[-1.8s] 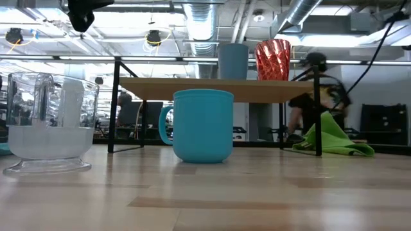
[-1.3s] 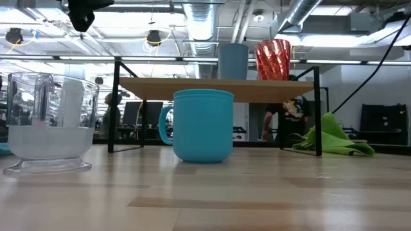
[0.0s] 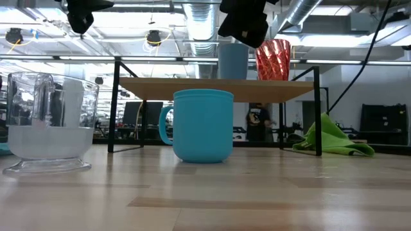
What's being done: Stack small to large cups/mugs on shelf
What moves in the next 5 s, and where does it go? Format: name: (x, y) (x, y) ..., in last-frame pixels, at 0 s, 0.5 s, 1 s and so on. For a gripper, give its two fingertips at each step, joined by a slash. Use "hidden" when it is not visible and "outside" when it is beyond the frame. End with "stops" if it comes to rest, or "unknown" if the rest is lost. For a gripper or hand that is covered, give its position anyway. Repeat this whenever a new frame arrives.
teal plastic mug: (200, 126) (200, 126) (200, 126) (200, 126) (204, 125) (212, 123) (211, 110) (202, 60) hidden hidden hidden
robot's left gripper: (112, 4)/outside (113, 5)/outside (113, 8)/outside (112, 9)/outside (112, 11)/outside stops
robot's right gripper: (220, 7)/(218, 29) (226, 16)/(223, 36) (224, 19)/(218, 36) (216, 43)/(210, 56) (216, 65)/(210, 75) (217, 90)/(213, 97) (216, 88)/(216, 89) outside outside outside outside

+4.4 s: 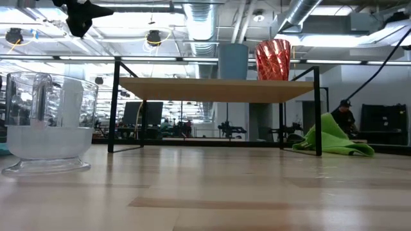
teal plastic mug: hidden hidden hidden hidden hidden hidden (198, 7) (194, 38) (199, 62) (197, 63) (195, 63)
robot's left gripper: (113, 12)/outside (113, 13)/outside (113, 13)/outside (113, 13)/outside (114, 16)/outside (114, 20)/(114, 2) stops
robot's right gripper: outside outside outside outside outside outside outside (180, 17)/(180, 18) (186, 45)/(187, 45) (184, 46)/(185, 47) (181, 46)/(183, 47)

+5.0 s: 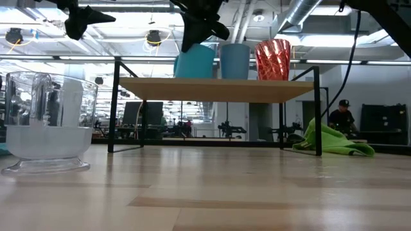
robot's right gripper: (181, 46)/(183, 47) (179, 45)/(181, 47) (177, 46)/(180, 47) (176, 45)/(181, 48) (175, 37)/(183, 42) (175, 37)/(183, 43) outside/(193, 2) outside outside outside outside

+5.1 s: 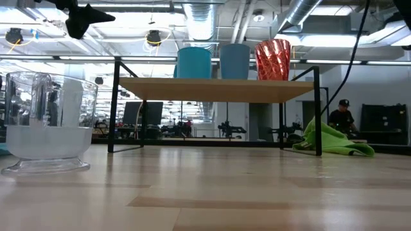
clear glass footed mug: (51, 123) (51, 123) (51, 123) (51, 123) (51, 123) (51, 123) (51, 123) (51, 123) (59, 123) (67, 123) (74, 123)
robot's right gripper: outside outside (46, 26)/(56, 44) (53, 39)/(62, 52) (77, 54)/(81, 64) (92, 58)/(94, 67) (94, 60)/(94, 69) (91, 53)/(86, 60) (93, 69)/(88, 74) (93, 71)/(89, 75) (104, 92)/(99, 95)

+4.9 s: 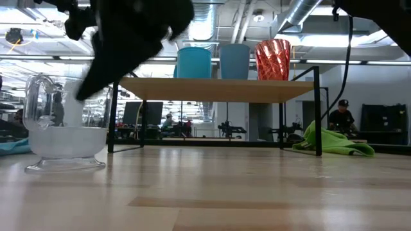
clear glass footed mug: (67, 123) (100, 124) (96, 76) hidden hidden hidden hidden hidden hidden hidden hidden
robot's right gripper: (98, 83)/(94, 87) (105, 101)/(103, 103) (100, 77)/(100, 78) outside outside outside outside outside outside outside outside

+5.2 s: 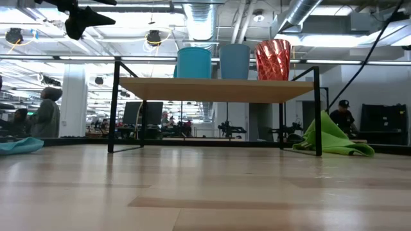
clear glass footed mug: hidden hidden (139, 8) (146, 16) (157, 29) (154, 46) (155, 57) stops
robot's right gripper: outside outside outside (141, 1)/(141, 2) (148, 18)/(148, 19) (144, 40)/(144, 40) (147, 48)/(148, 48) (151, 51)/(151, 52) (149, 50)/(150, 50) (151, 52)/(152, 53) (147, 48)/(149, 49)

